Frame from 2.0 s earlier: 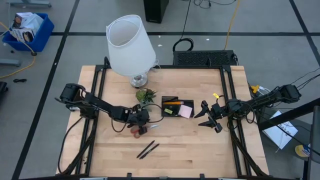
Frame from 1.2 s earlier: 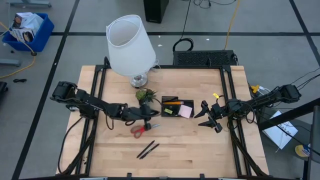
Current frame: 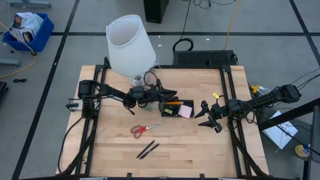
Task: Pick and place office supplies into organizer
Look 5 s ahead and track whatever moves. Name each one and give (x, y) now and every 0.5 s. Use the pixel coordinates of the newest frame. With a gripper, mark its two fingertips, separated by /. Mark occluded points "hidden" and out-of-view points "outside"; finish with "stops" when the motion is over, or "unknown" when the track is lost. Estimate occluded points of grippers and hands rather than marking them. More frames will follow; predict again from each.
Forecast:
robot's left gripper: (176, 92)/(176, 93) (176, 91)/(176, 92) (176, 90)/(177, 95) (175, 110)/(174, 116) (155, 123)/(156, 129) (149, 130)/(152, 135) (148, 132)/(151, 136) (149, 133)/(153, 138) (149, 138)/(152, 144) stops

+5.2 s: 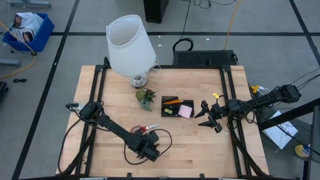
black pen: (146, 149) (145, 149) hidden hidden (155, 130) hidden hidden (169, 96) (169, 95) (170, 98) hidden
robot's left gripper: (151, 139)/(154, 144) (151, 140)/(153, 143) (153, 141)/(153, 142) (159, 140)/(159, 141) (168, 126)/(169, 127) (179, 104)/(179, 104) (181, 92)/(181, 93) (173, 89)/(173, 91) (174, 89)/(174, 90) (176, 90)/(176, 93) (175, 99)/(176, 103)

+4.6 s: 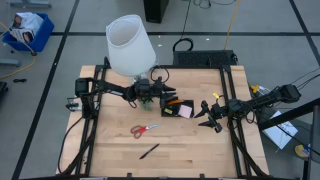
robot's left gripper: (176, 90)/(176, 93) (175, 101)/(176, 105) (170, 110)/(171, 115) (166, 121)/(167, 126) (162, 131)/(164, 135) (146, 145)/(149, 148) (149, 147)/(151, 151) (155, 145)/(157, 150) (156, 143)/(158, 147) stops

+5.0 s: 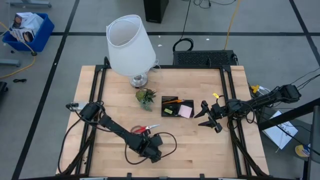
black pen: (150, 152) (150, 151) (152, 146) (155, 135) (162, 118) (169, 100) hidden hidden hidden hidden (170, 100)
robot's left gripper: (157, 143)/(157, 146) (158, 144)/(158, 145) (164, 138)/(164, 140) (175, 124)/(175, 125) (177, 104)/(177, 106) (175, 93)/(175, 94) (176, 93)/(176, 95) (176, 96)/(176, 100) (171, 108)/(171, 112) (145, 127)/(146, 132) (148, 126)/(148, 131)

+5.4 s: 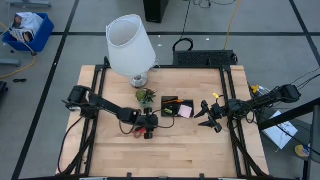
red-handled scissors: (143, 130) (143, 130) (143, 130) (143, 130) (138, 133) (134, 134) stops
robot's left gripper: (156, 123)/(156, 128) (158, 125)/(158, 130) (158, 127)/(158, 130) (158, 128)/(158, 128) (155, 128)/(155, 129) (136, 130)/(137, 135) (124, 133)/(126, 139) (124, 136)/(126, 142) (125, 138)/(126, 144) (126, 135)/(127, 141) (127, 137)/(128, 140)

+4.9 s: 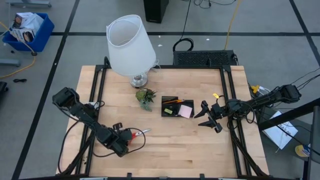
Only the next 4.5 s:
red-handled scissors: (134, 135) (135, 139) (138, 137) (141, 135) (146, 132) (151, 130) (153, 133) (154, 138) (155, 142) (155, 143)
robot's left gripper: (127, 136)/(128, 141) (128, 136)/(128, 139) (131, 136)/(131, 138) (134, 130)/(134, 133) (140, 125)/(139, 127) (145, 124)/(144, 126) (151, 129)/(150, 130) (151, 133)/(150, 135) (151, 135)/(150, 136) (151, 136)/(150, 138)
robot's right gripper: (198, 125)/(195, 118) (198, 125)/(195, 118) (198, 125)/(195, 118) (198, 125)/(195, 118) (199, 123)/(195, 116) (190, 112)/(190, 107) (178, 134)/(177, 129) (164, 136)/(165, 131) (155, 140)/(156, 135) (151, 142)/(152, 136)

